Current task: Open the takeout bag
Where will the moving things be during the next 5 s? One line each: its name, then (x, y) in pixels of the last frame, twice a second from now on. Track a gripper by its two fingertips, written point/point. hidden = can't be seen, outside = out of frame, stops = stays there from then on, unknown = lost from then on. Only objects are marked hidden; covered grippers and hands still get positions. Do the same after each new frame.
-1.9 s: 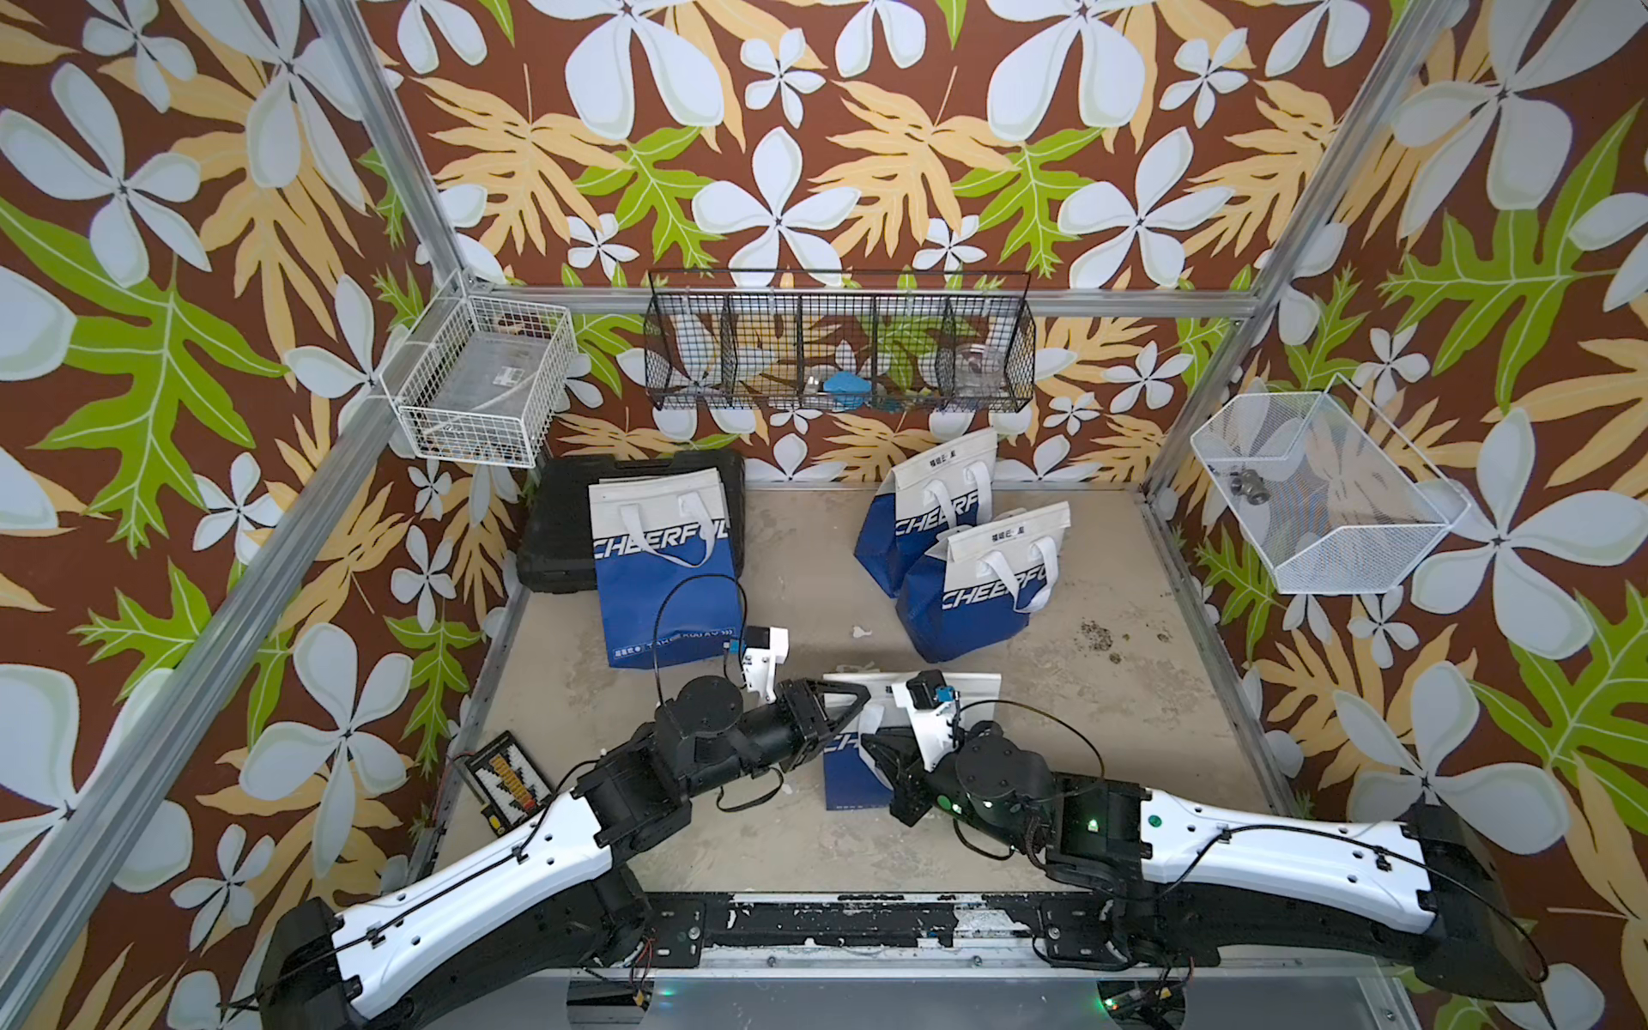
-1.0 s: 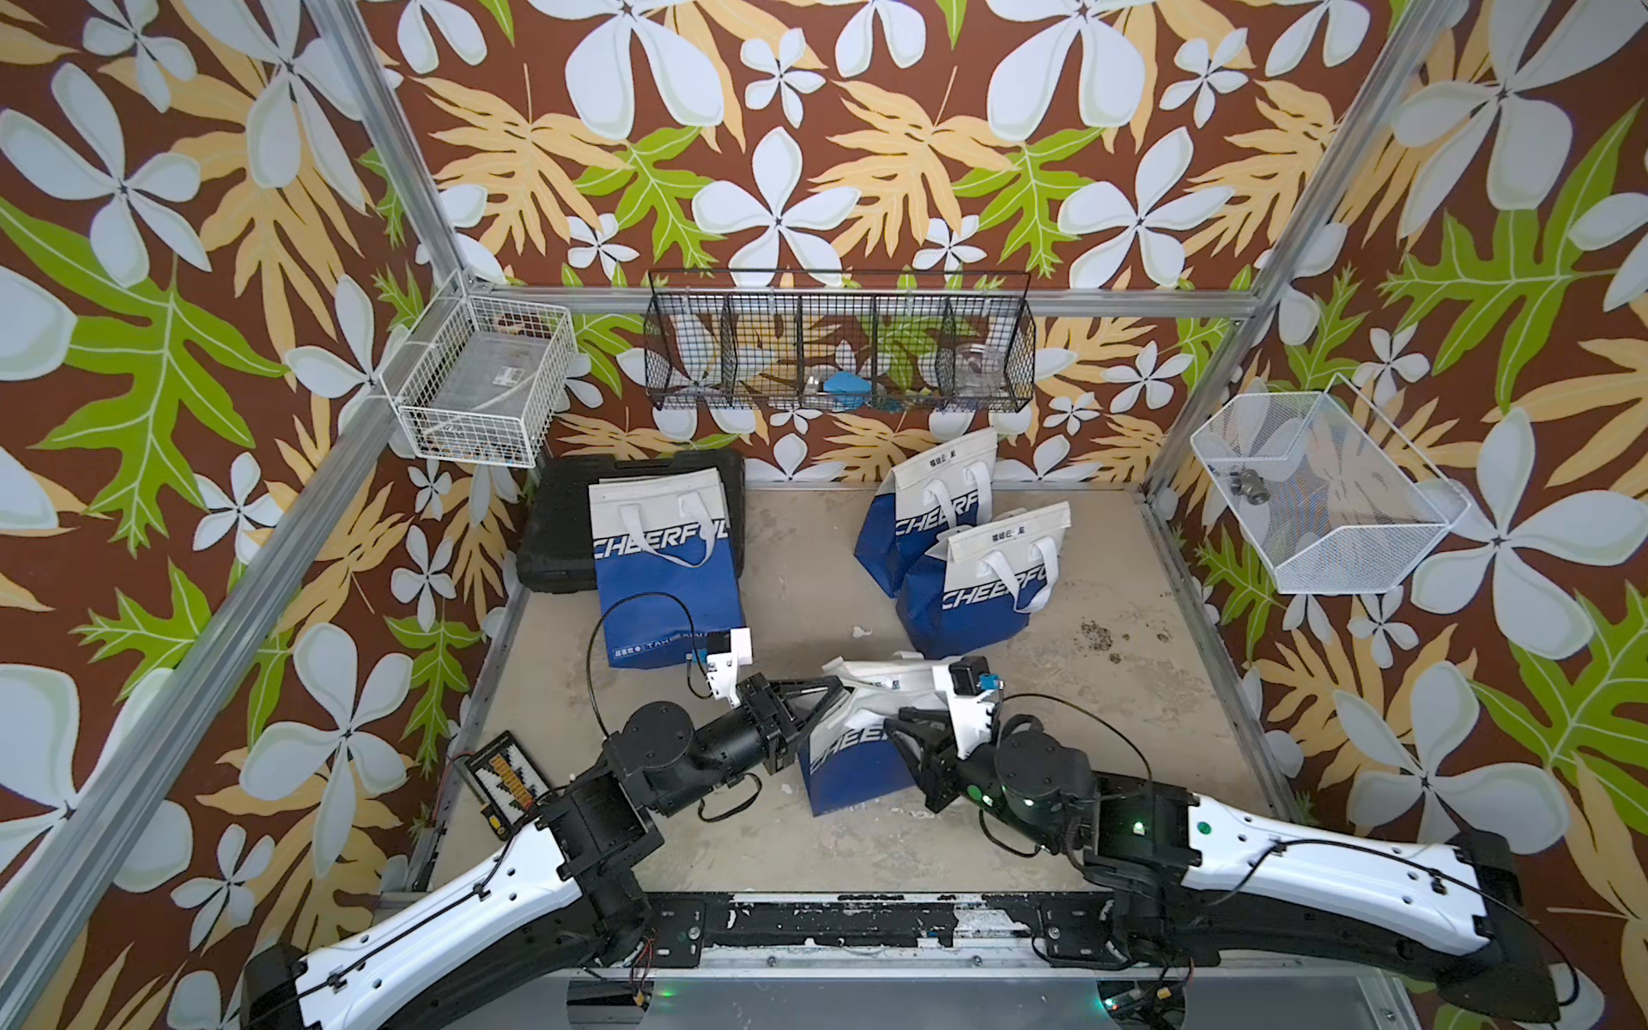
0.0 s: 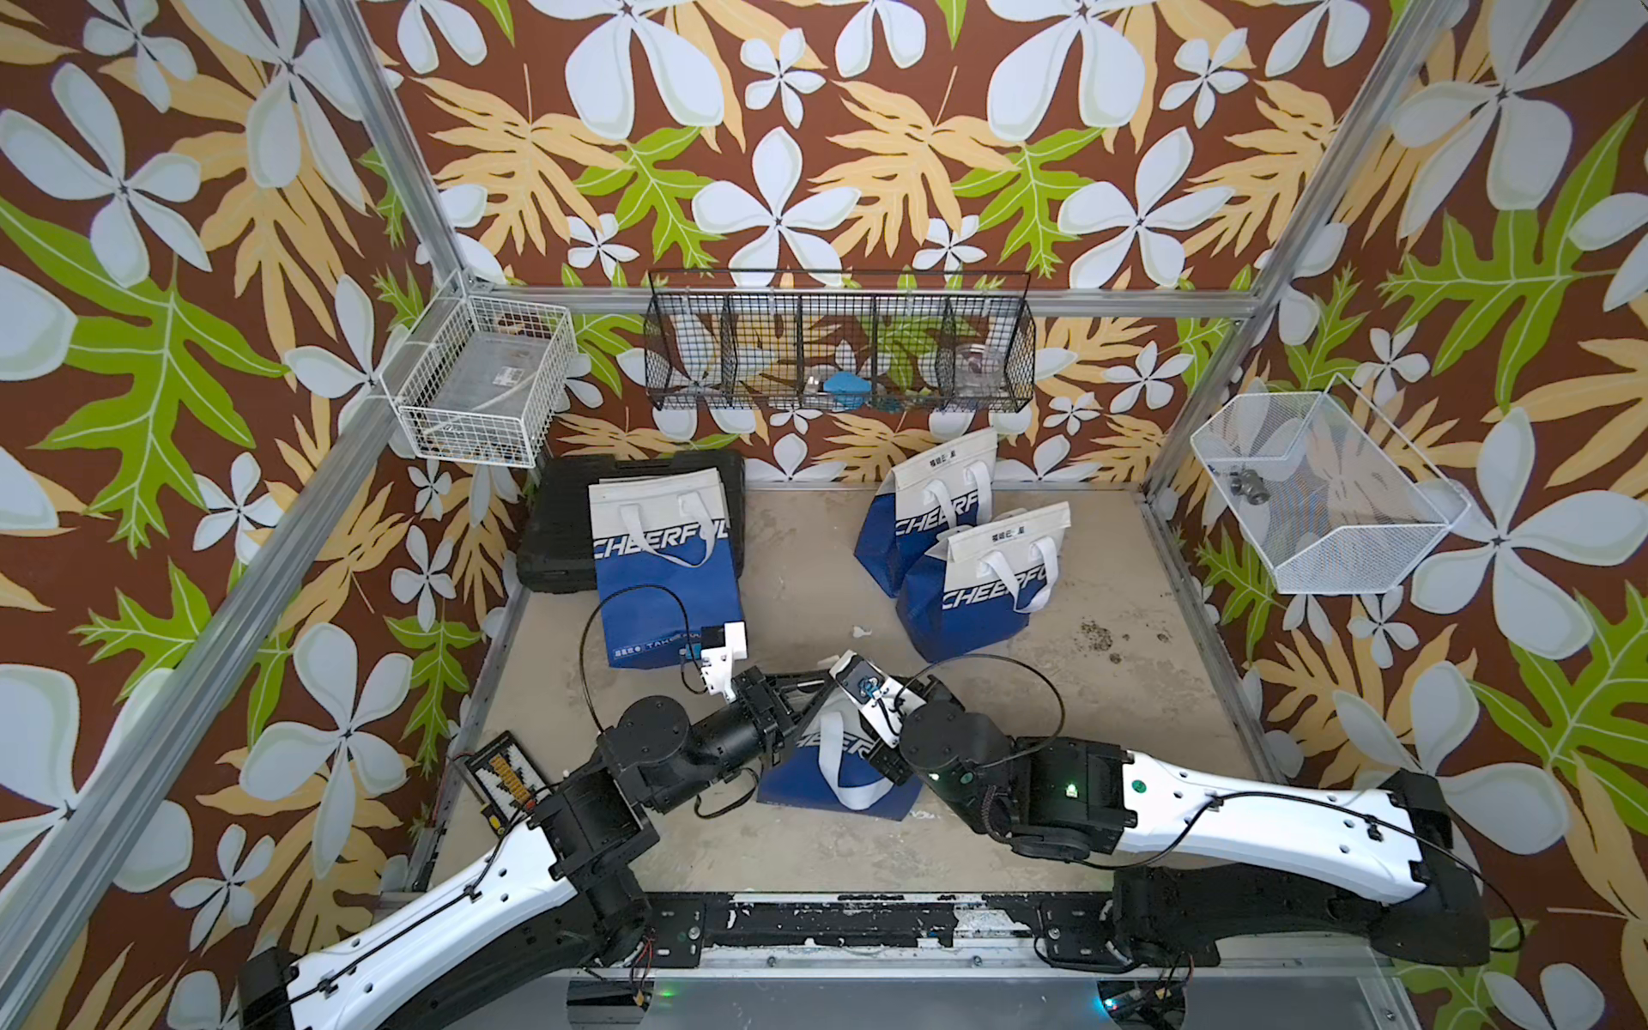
blue and white takeout bag: (845, 749) (845, 742) (867, 719) (867, 784) (875, 783) (886, 796) (898, 779) (876, 764) (857, 755) (857, 744) (851, 713)
robot's left gripper: (836, 677)/(836, 676) (828, 683)/(829, 676) (818, 736)/(829, 725) (842, 727)/(868, 705) (841, 719)/(870, 696) (860, 704)/(879, 690) (865, 685)/(866, 684) (825, 683)/(827, 682) (817, 682)/(818, 681) (815, 684)/(816, 683) (801, 661)/(803, 661)
robot's right gripper: (855, 690)/(868, 676) (858, 669)/(859, 667) (872, 653)/(874, 652) (879, 700)/(880, 700) (867, 724)/(868, 723) (871, 738)/(872, 737) (937, 640)/(938, 639) (875, 655)/(909, 629) (837, 736)/(891, 686) (886, 692)/(918, 672) (865, 652)/(868, 649)

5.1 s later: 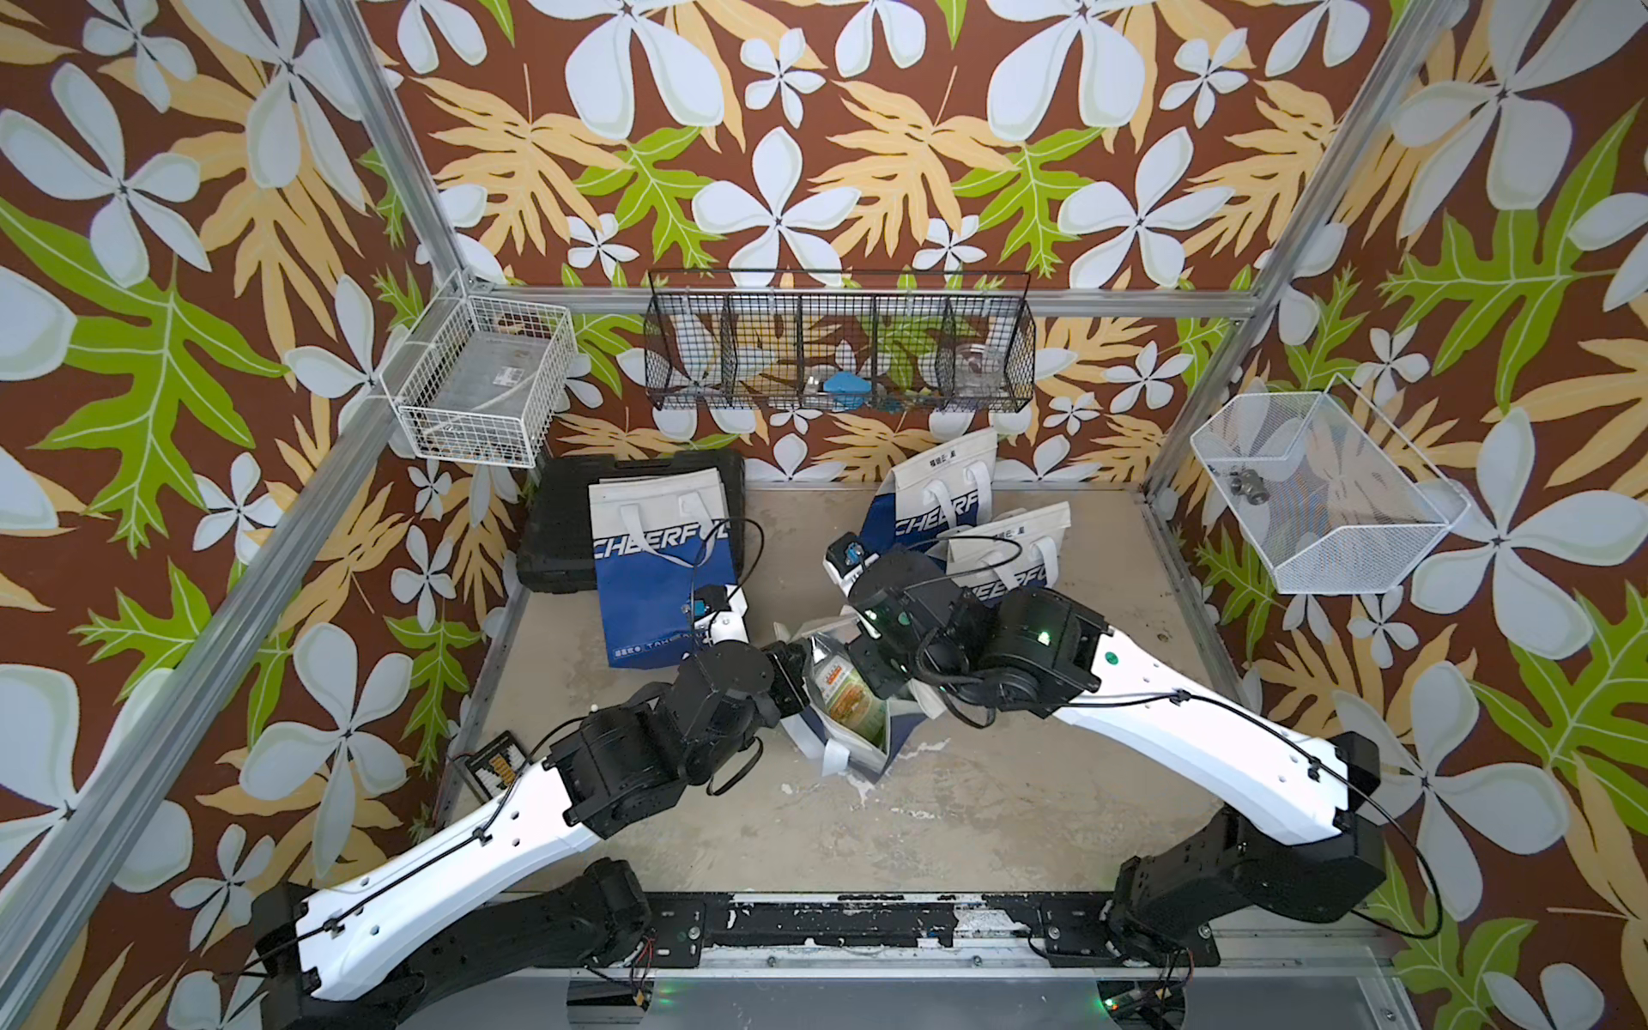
blue and white takeout bag: (850, 706) (847, 708) (839, 633) (832, 559) stops
blue and white takeout bag: (981, 582) (981, 582) (987, 582) (994, 582) (994, 582) (994, 582) (993, 582) (991, 583) (989, 586) (984, 625) (978, 673)
robot's left gripper: (799, 653)/(801, 653) (796, 653)/(798, 653) (753, 608)/(798, 593) (749, 621)/(789, 609) (751, 617)/(789, 605) (768, 602)/(804, 590) (819, 660)/(841, 660) (865, 699)/(880, 703) (815, 670)/(828, 674) (824, 663)/(849, 672) (876, 705)/(910, 732)
robot's right gripper: (863, 628)/(865, 627) (893, 655)/(898, 652) (837, 531)/(838, 530) (850, 491)/(851, 491) (840, 455)/(871, 451) (939, 480)/(993, 469) (1027, 561)/(1061, 575) (1001, 572)/(1042, 577) (1013, 578)/(1024, 578) (980, 611)/(981, 611) (976, 665)/(1009, 654)

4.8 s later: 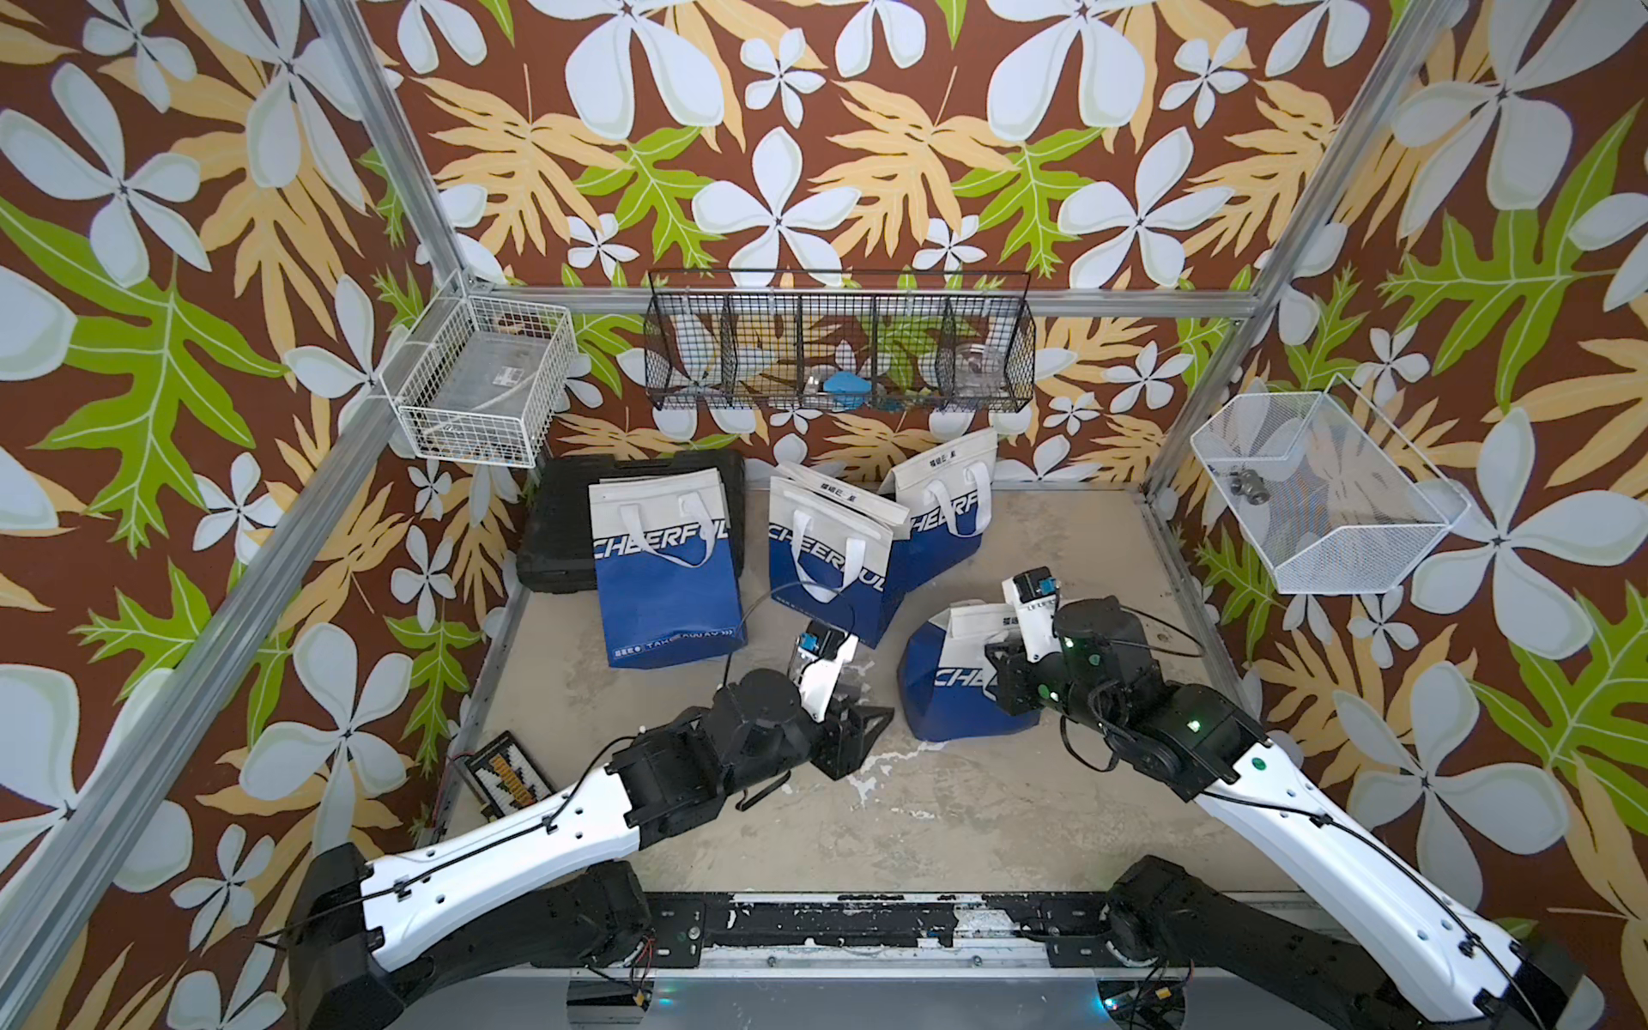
blue and white takeout bag: (976, 669) (981, 678) (987, 684) (986, 684) (986, 688) (967, 700) (934, 718) (919, 728) (900, 718) (865, 743) (834, 763)
robot's left gripper: (860, 692)/(892, 712) (927, 707)/(953, 732) (973, 702)/(986, 714) (940, 689)/(965, 710) (976, 690)/(984, 696) (942, 691)/(942, 692) (906, 702)/(907, 702) (899, 707)/(899, 708) (885, 708)/(886, 708) (857, 719)/(858, 719) (855, 722)/(856, 723)
robot's right gripper: (985, 651)/(986, 651) (997, 658)/(1030, 647) (1005, 662)/(1039, 652) (1008, 665)/(1043, 653) (999, 667)/(1033, 653) (921, 703)/(960, 668) (905, 671)/(945, 642) (900, 649)/(908, 643) (926, 620)/(927, 620) (877, 636)/(884, 627) (879, 675)/(895, 655)

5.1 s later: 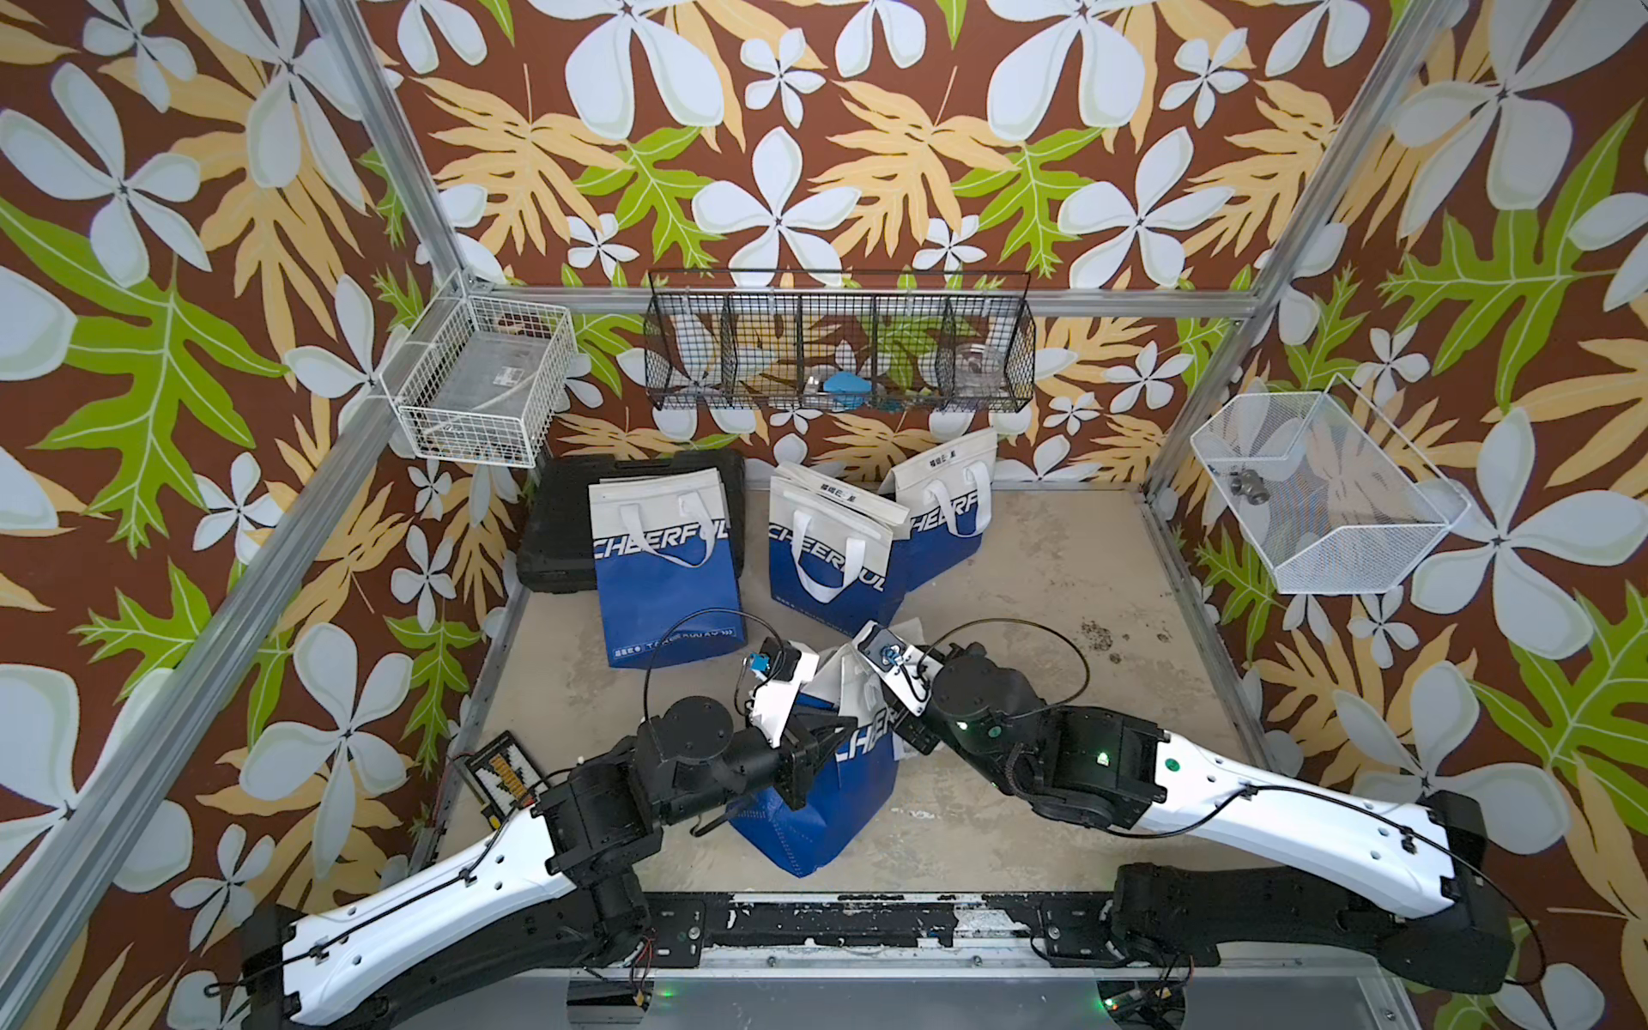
blue and white takeout bag: (827, 762) (842, 770) (846, 770) (834, 779) (832, 778) (827, 770) (806, 667) (788, 674) (794, 672) (831, 730) (852, 740)
robot's left gripper: (856, 723)/(857, 724) (858, 724)/(858, 725) (859, 722)/(859, 722) (854, 721)/(855, 722) (853, 720)/(853, 721) (850, 715)/(850, 715) (813, 678)/(820, 682) (815, 714)/(837, 725) (807, 683)/(841, 678) (819, 661)/(850, 653) (826, 676)/(854, 671)
robot's right gripper: (876, 666)/(891, 648) (853, 669)/(878, 637) (857, 659)/(868, 645) (852, 654)/(866, 637) (844, 657)/(858, 638) (844, 640)/(845, 639) (890, 591)/(890, 591) (862, 648)/(863, 648) (841, 683)/(842, 682) (832, 718)/(833, 718) (836, 714)/(837, 713)

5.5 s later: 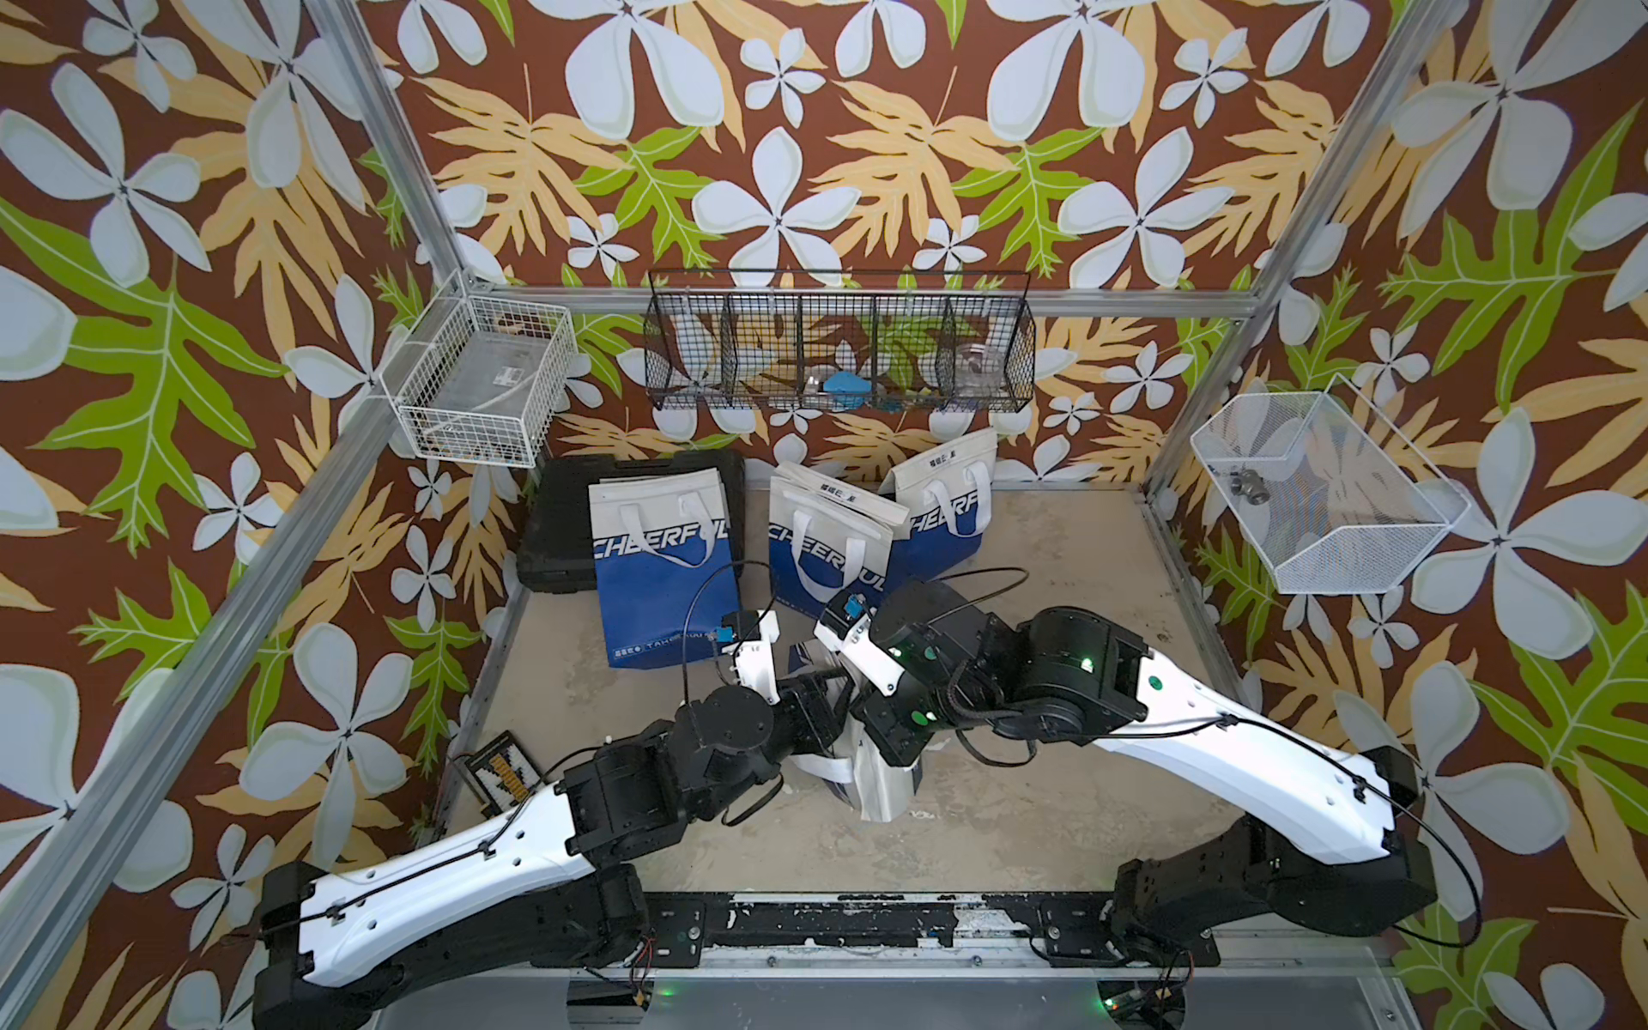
blue and white takeout bag: (868, 742) (904, 752) (852, 731) (834, 713) (811, 726) (801, 706) (798, 711) (824, 662) (817, 676) (818, 686) (825, 690)
robot's left gripper: (832, 682)/(859, 678) (862, 678)/(863, 678) (832, 669)/(833, 669) (815, 659)/(817, 658) (796, 674)/(797, 674) (788, 672)/(789, 672) (780, 672)/(781, 672) (769, 677)/(770, 677) (789, 661)/(790, 661) stops
robot's right gripper: (850, 714)/(851, 713) (849, 716)/(850, 716) (902, 642)/(903, 641) (921, 613)/(922, 612) (824, 724)/(875, 666) (816, 689)/(847, 675) (855, 691)/(859, 690) (953, 634)/(955, 632) (850, 752)/(903, 694) (849, 685)/(904, 651) (909, 689)/(912, 687)

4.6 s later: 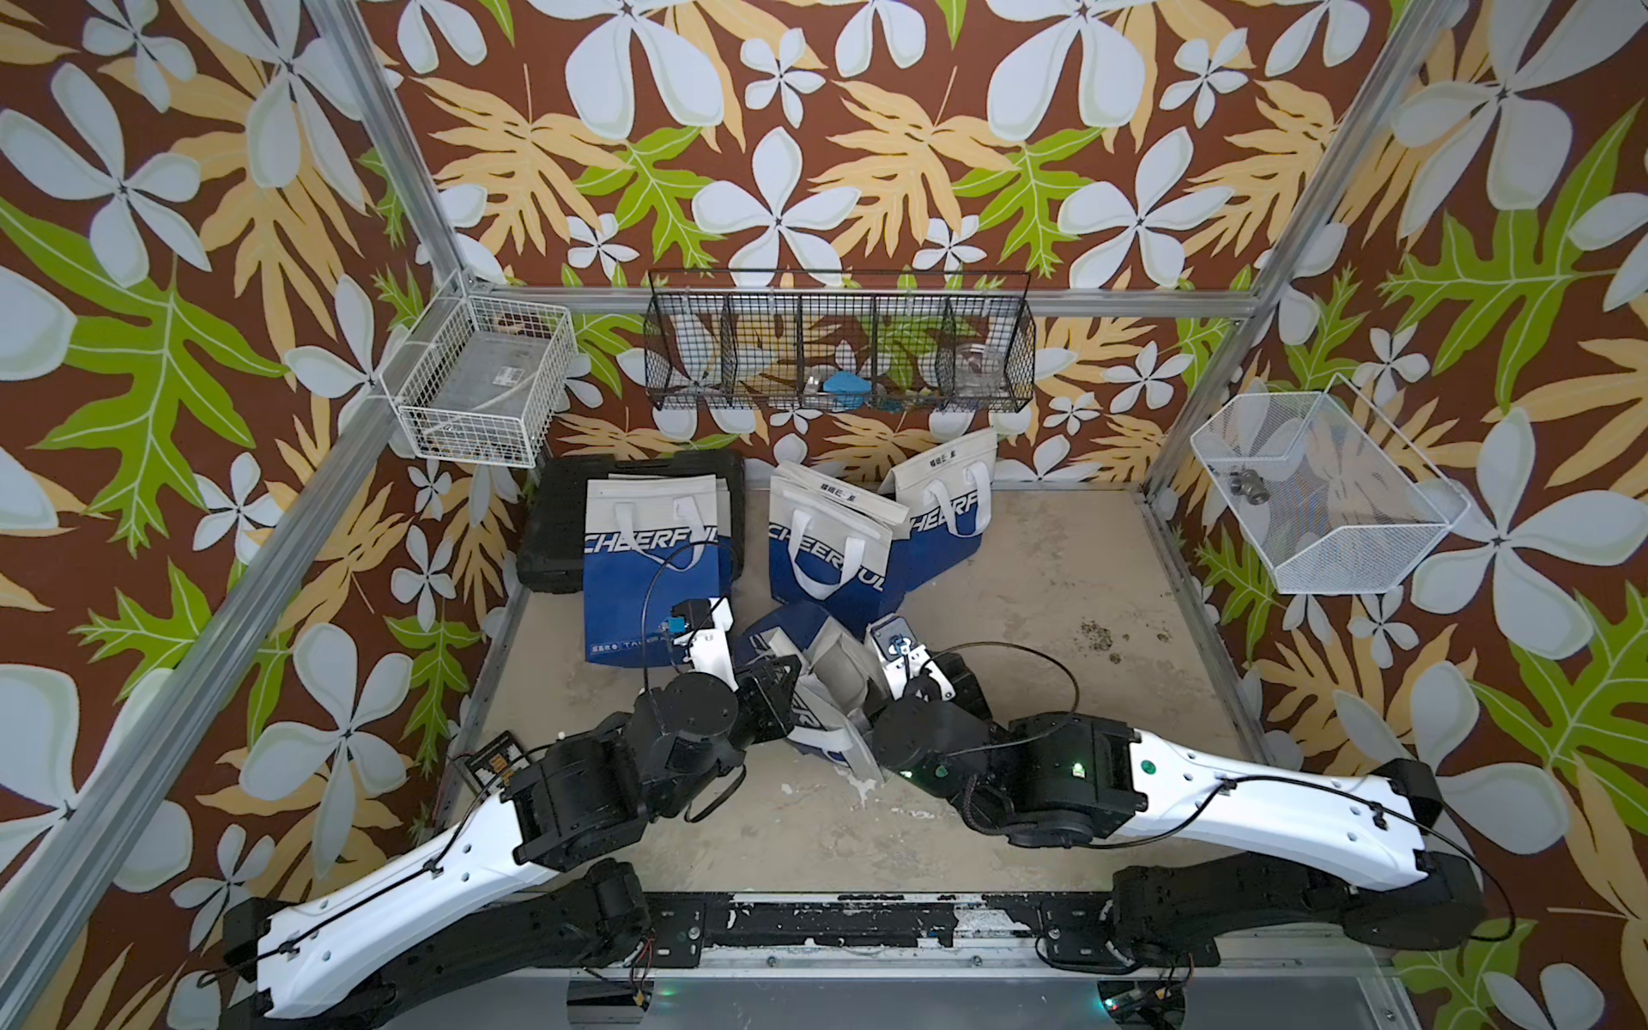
blue and white takeout bag: (819, 688) (827, 690) (991, 649) (1040, 574) (1061, 558) stops
robot's left gripper: (796, 663)/(798, 662) (798, 664)/(799, 664) (790, 636)/(822, 630) (725, 652)/(759, 646) (717, 663)/(755, 657) (720, 691)/(755, 685) (699, 688)/(733, 680) (677, 688)/(715, 677) (679, 660)/(686, 652) (680, 619)/(687, 611) (667, 555)/(703, 522)
robot's right gripper: (871, 684)/(920, 655) (905, 686)/(908, 683) (1040, 541)/(1042, 541) (1103, 522)/(1104, 522) (1097, 479)/(1147, 483) (968, 545)/(997, 543) (843, 586)/(865, 580) (848, 580)/(883, 565) (724, 555)/(749, 541) (708, 556)/(732, 545) (746, 545)/(778, 529)

